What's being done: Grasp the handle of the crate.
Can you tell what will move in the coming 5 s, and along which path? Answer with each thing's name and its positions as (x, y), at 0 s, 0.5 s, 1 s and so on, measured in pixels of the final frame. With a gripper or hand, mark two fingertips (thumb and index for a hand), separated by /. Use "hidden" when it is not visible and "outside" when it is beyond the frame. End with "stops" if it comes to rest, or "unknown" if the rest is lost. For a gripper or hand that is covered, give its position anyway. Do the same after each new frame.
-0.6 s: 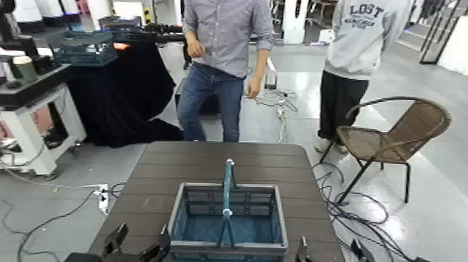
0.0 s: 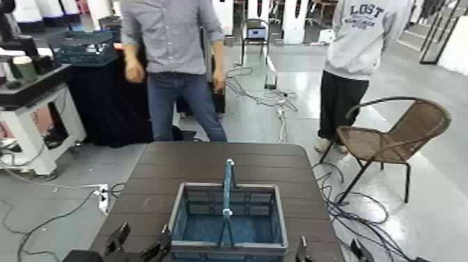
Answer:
blue crate with handle: (227, 221) (227, 221) (227, 221) (227, 221) (227, 221) (227, 221) (227, 221) (226, 222) (225, 223) (222, 223) (218, 224)
human hand on the left: (143, 75)/(139, 82) (142, 78)/(139, 85) (141, 82)/(140, 88) (140, 86)/(140, 91) (139, 86)/(140, 92) (138, 86)/(139, 92) (138, 86)/(140, 93) (139, 87)/(140, 93) (140, 89)/(141, 95) (158, 90)/(157, 96) (184, 87)/(183, 94)
human hand on the right: (214, 87)/(218, 92) (212, 87)/(216, 92) (210, 88)/(214, 92) (208, 88)/(211, 92) (206, 87)/(209, 92) (205, 86)/(208, 91) (205, 86)/(208, 91) (206, 86)/(208, 91) (208, 84)/(211, 90) (227, 84)/(230, 90) (252, 87)/(254, 92)
robot's left gripper: (129, 226)/(167, 226) (133, 217)/(166, 215) (144, 198)/(169, 192) (164, 195)/(181, 186) (186, 190)/(199, 179) (207, 188)/(220, 177) (221, 189)/(233, 178) (236, 187)/(242, 182) (241, 187)/(241, 187) (241, 183)/(242, 183) (237, 181)/(237, 181)
robot's right gripper: (306, 248)/(359, 250) (305, 248)/(358, 250) (303, 249)/(357, 250) (302, 248)/(355, 249) (300, 247)/(352, 248) (297, 246)/(349, 247) stops

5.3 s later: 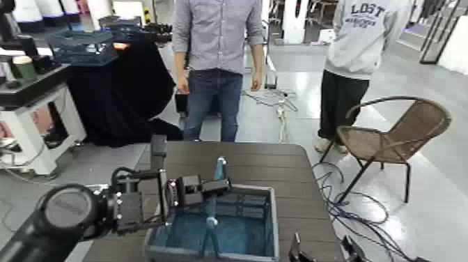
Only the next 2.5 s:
blue crate with handle: (213, 228) (229, 241) (233, 246) (238, 250) (247, 251) (245, 252)
human hand on the left: (188, 88)/(186, 94) (172, 86)/(171, 91) (160, 87)/(156, 95) (148, 89)/(140, 99) (242, 75)/(240, 83) (195, 100)/(189, 108)
human hand on the right: (252, 86)/(254, 91) (246, 84)/(248, 89) (256, 81)/(261, 87) (267, 78)/(274, 84) (290, 75)/(297, 80) (253, 83)/(254, 89)
robot's left gripper: (238, 186)/(239, 186) (251, 203)/(251, 202) (254, 213)/(254, 213) (263, 233)/(263, 233) (271, 241)/(271, 240) (273, 241)/(273, 240)

